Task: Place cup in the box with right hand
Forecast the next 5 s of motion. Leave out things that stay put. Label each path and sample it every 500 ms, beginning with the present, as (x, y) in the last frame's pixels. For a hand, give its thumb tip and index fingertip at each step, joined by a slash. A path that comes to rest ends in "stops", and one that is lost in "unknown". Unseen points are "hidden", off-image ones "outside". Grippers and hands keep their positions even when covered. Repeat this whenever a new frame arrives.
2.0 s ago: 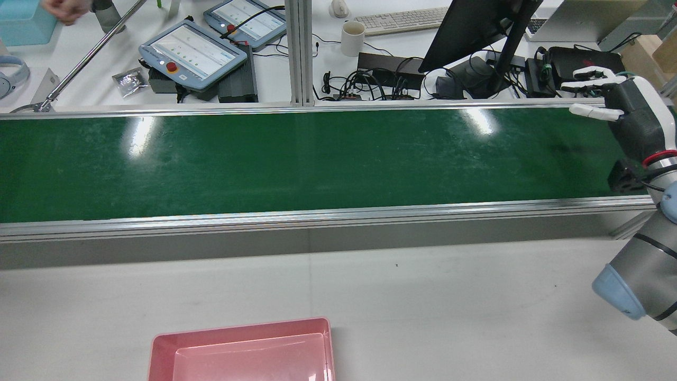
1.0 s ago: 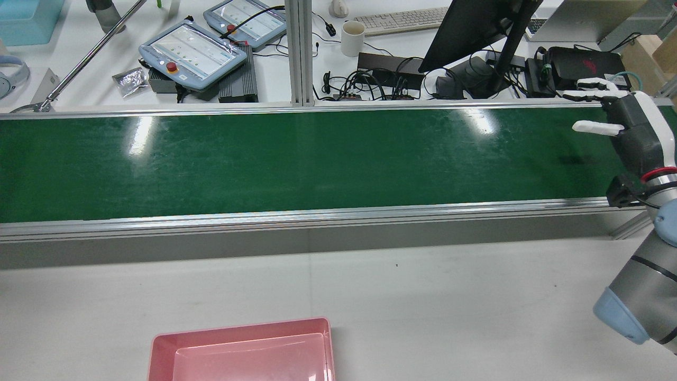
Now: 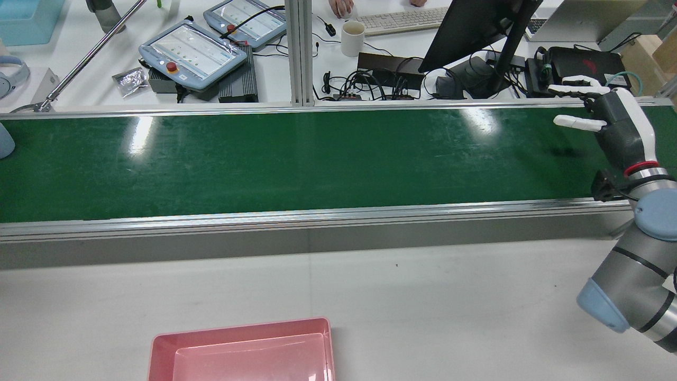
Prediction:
blue plastic cup: (0, 129) (11, 128) (49, 126) (99, 125) (117, 124) (164, 122) (197, 121) (227, 120) (267, 120) (302, 119) (322, 117)
five-fingered robot hand: (554, 120)/(548, 89) (551, 118)/(545, 88) (537, 113)/(534, 81) (531, 114)/(528, 85) (531, 114)/(528, 86) (525, 121)/(522, 93) stops

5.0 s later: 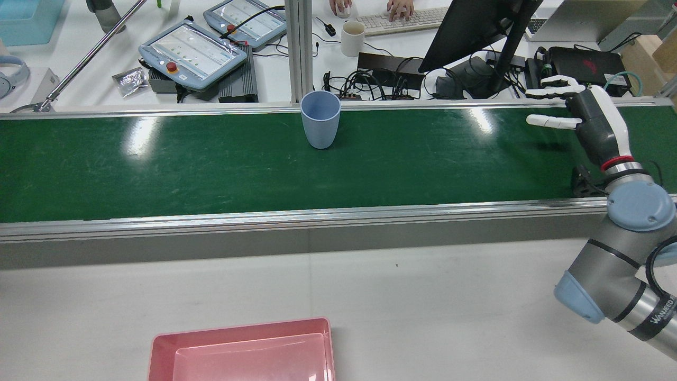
blue plastic cup: (320, 117) (357, 116) (384, 116) (413, 115) (449, 115) (483, 114) (513, 114) (533, 113) (550, 109) (574, 90) (564, 76)
five-fingered robot hand: (527, 120)/(526, 93) (530, 123)/(527, 94) (529, 122)/(527, 94) (528, 122)/(527, 94) (528, 122)/(527, 95) (528, 123)/(527, 97) (529, 124)/(528, 97) (533, 122)/(535, 95) (547, 113)/(553, 88) (570, 95)/(577, 67) (563, 88)/(565, 44)

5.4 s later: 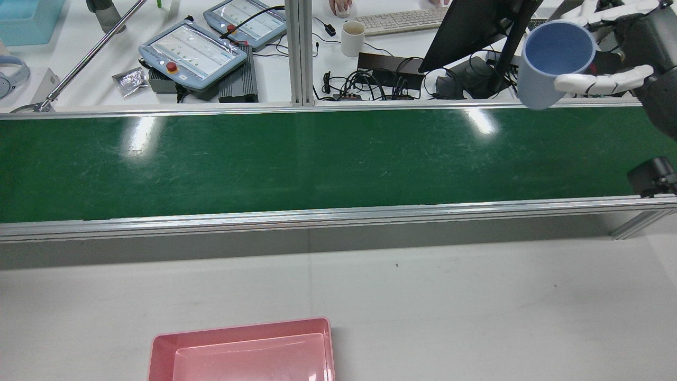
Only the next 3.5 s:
blue plastic cup: (555, 64) (392, 208) (328, 282) (289, 324) (269, 359) (249, 363) (252, 357) (251, 356)
five-fingered robot hand: (556, 83)/(553, 23) (395, 243)/(384, 171) (329, 319)/(319, 245) (286, 360)/(280, 289) (274, 342)/(267, 303) (294, 315)/(282, 292) (378, 298)/(349, 230) (464, 208)/(428, 160)

